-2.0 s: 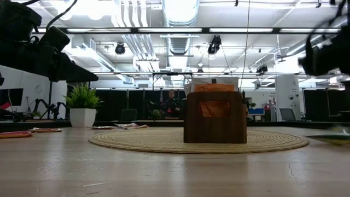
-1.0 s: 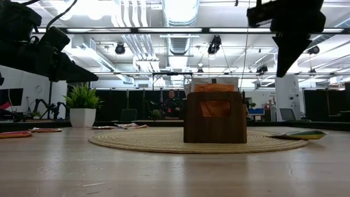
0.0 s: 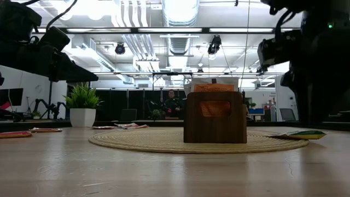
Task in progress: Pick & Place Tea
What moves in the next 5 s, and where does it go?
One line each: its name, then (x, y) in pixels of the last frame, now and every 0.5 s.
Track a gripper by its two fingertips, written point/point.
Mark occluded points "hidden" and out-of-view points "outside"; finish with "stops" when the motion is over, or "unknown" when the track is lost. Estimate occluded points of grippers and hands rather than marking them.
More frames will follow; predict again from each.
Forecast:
green and yellow tea packet: (298, 135) (276, 111) (253, 87) hidden hidden hidden hidden hidden hidden hidden hidden
wooden tea box: (215, 117) (206, 117) (198, 118) (197, 118) (197, 118) (197, 118) (197, 118) (197, 118) (197, 118) (199, 118) (201, 118)
round woven placemat: (199, 140) (195, 140) (191, 140) (190, 140) (191, 140) (191, 140) (191, 140) (191, 140) (191, 140) (194, 139) (194, 139)
robot's right gripper: (316, 124)/(305, 124) (312, 147)/(308, 145) (272, 100)/(271, 100) (223, 96)/(223, 96) (204, 111)/(204, 111) (210, 111)/(210, 110) (209, 113)/(213, 111) (195, 99)/(201, 98) (199, 97)/(205, 96) (215, 126)/(219, 120) (207, 113)/(211, 109)

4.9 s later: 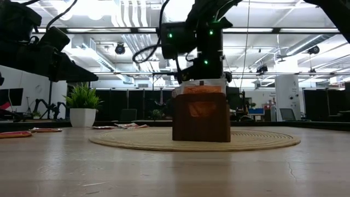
robot's right gripper: (211, 121)/(215, 117) (202, 82)/(208, 82) (204, 60)/(212, 63) (212, 53)/(221, 59) (237, 34)/(248, 43) outside/(302, 17) outside outside outside outside outside

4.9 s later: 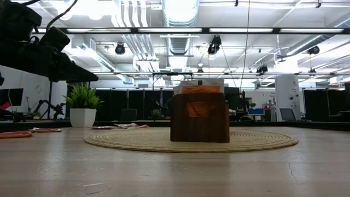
yellow tea packet: hidden hidden (310, 80) (222, 77) (210, 83) hidden hidden hidden hidden hidden hidden
robot's right gripper: outside outside (303, 77)/(304, 77) (219, 80)/(219, 80) (208, 92)/(208, 92) (208, 102)/(208, 102) (210, 105)/(210, 105) (210, 106)/(211, 106) (199, 99)/(207, 99) (209, 92)/(212, 90) (222, 84)/(223, 83)

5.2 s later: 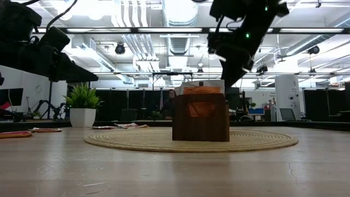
robot's right gripper: (220, 92)/(221, 91) (222, 101)/(223, 100) (221, 103)/(223, 103) (207, 101)/(208, 101) (212, 131)/(212, 131) (208, 102)/(208, 102) (262, 90)/(262, 90) (349, 89)/(349, 89) outside outside outside

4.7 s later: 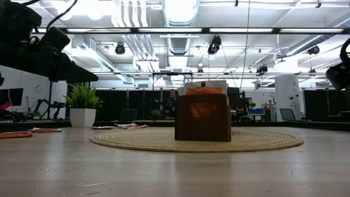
yellow tea packet: hidden hidden (254, 76) (220, 76) hidden hidden hidden (220, 102) (222, 104) stops
robot's right gripper: outside outside (250, 76)/(250, 76) (212, 79)/(212, 79) (209, 87)/(209, 87) (204, 99)/(204, 99) (206, 91)/(206, 91) (211, 87)/(211, 87) (211, 88)/(218, 90) (207, 84)/(222, 86) (226, 67)/(239, 68)

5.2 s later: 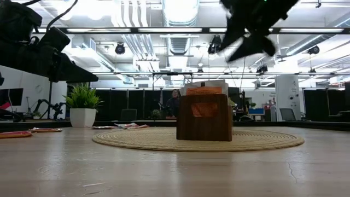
robot's right gripper: (220, 57)/(230, 63) (223, 77)/(230, 82) (226, 90)/(231, 91) (232, 97)/(237, 99) (232, 100)/(237, 102) (230, 98)/(234, 101) (231, 99)/(234, 101) (226, 104)/(229, 105) (224, 101)/(224, 101) (228, 89)/(228, 89) (218, 106)/(218, 106)

